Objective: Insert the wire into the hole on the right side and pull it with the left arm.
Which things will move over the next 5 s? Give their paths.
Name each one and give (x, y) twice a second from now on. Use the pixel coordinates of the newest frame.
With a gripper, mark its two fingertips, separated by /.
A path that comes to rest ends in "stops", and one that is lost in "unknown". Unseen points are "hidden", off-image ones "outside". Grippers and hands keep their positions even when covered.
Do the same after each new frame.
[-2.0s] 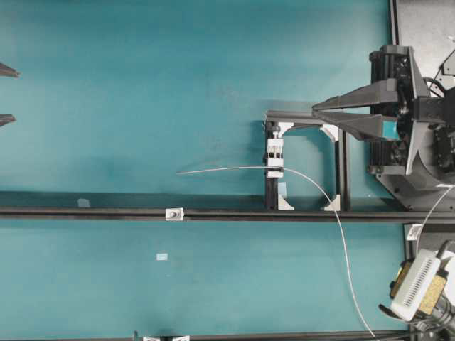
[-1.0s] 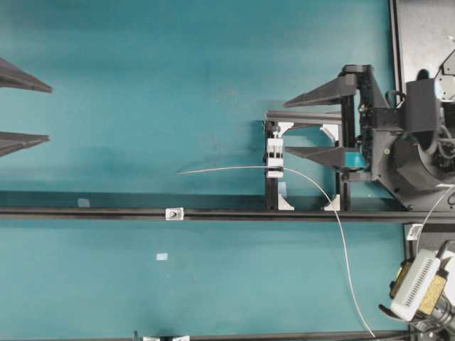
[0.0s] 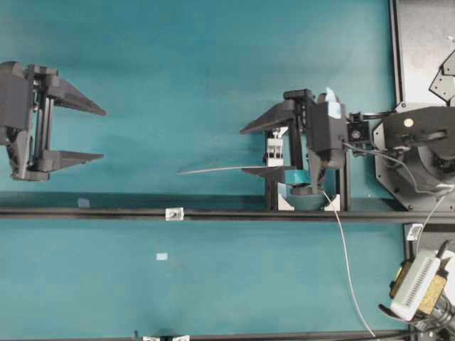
thin white wire: (321, 190) (321, 190) (321, 190) (321, 190) (319, 190) (314, 189) (309, 189) (305, 189) (299, 193) (304, 195) (311, 208)
robot's left gripper: (105, 112)/(101, 160) (113, 115)/(109, 162) (113, 116)/(109, 162) (113, 116)/(109, 162) (113, 116)/(109, 162) (113, 116)/(109, 162) (112, 116)/(109, 162) (112, 116)/(108, 162) (112, 116)/(108, 162) (113, 138)/(105, 185) (110, 145)/(103, 190)
robot's right gripper: (247, 173)/(246, 129) (234, 179)/(233, 137) (222, 180)/(222, 142) (214, 177)/(215, 141) (210, 170)/(211, 148) (216, 160)/(216, 159) (211, 159)/(211, 159) (210, 155)/(210, 154) (215, 150)/(215, 149) (224, 159)/(224, 158) (237, 179)/(237, 178)

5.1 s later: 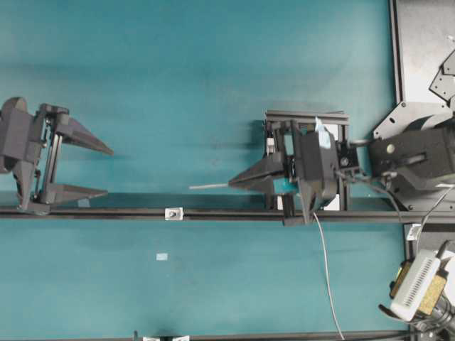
thin white wire: (312, 210) (309, 220) (305, 225) (302, 229) (299, 234) (298, 234) (296, 234) (293, 235) (282, 232) (273, 236) (262, 238)
robot's left gripper: (112, 149)/(105, 193) (119, 159)/(112, 202) (128, 163)/(120, 206) (141, 178)/(133, 220) (142, 180)/(134, 221) (144, 181)/(136, 222) (146, 182)/(138, 222) (146, 182)/(138, 223) (147, 182)/(139, 223) stops
robot's right gripper: (236, 184)/(236, 183) (234, 198)/(234, 198) (237, 208)/(237, 207) (230, 219)/(230, 218) (231, 216)/(231, 215) (230, 216)/(230, 215) (228, 217)/(228, 216) (224, 219)/(224, 218) (215, 214)/(215, 213) (208, 212)/(208, 211) (198, 213)/(198, 213)

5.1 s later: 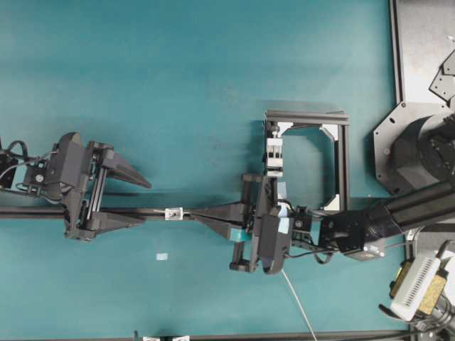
thin white wire: (260, 239) (256, 240) (254, 240) (254, 240) (254, 240) (254, 240) (253, 240) (253, 240) (250, 244) (243, 246) (229, 242)
robot's left gripper: (150, 184)/(142, 224) (150, 184)/(143, 224) (153, 185)/(146, 225) (155, 186)/(148, 226) (155, 186)/(148, 226) (159, 191)/(153, 222) (155, 207)/(155, 207) (154, 207)/(154, 207) (152, 212)/(152, 212) (151, 212)/(151, 212) (125, 210)/(125, 210)
robot's right gripper: (196, 214)/(196, 213) (189, 216)/(189, 216) (189, 217)/(189, 216) (189, 217)/(189, 216) (189, 217)/(189, 216) (189, 217)/(189, 216) (188, 215)/(188, 215) (189, 216)/(189, 215) (186, 239)/(192, 196) stops

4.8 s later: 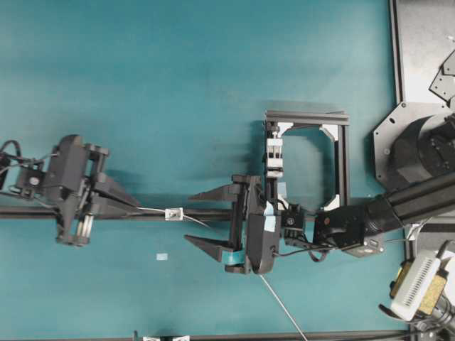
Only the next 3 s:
thin white wire: (235, 246) (221, 238) (216, 234) (210, 231) (209, 231) (211, 233) (213, 234)
robot's left gripper: (139, 209)/(139, 209) (105, 205)/(105, 205) (72, 200)/(72, 200) (66, 203)/(66, 203) (69, 188)/(61, 218) (73, 173)/(63, 218) (78, 155)/(69, 201)
robot's right gripper: (187, 240)/(193, 195) (188, 240)/(194, 195) (188, 241)/(194, 196) (188, 241)/(194, 196) (188, 241)/(194, 196) (189, 239)/(195, 194) (197, 220)/(205, 174)

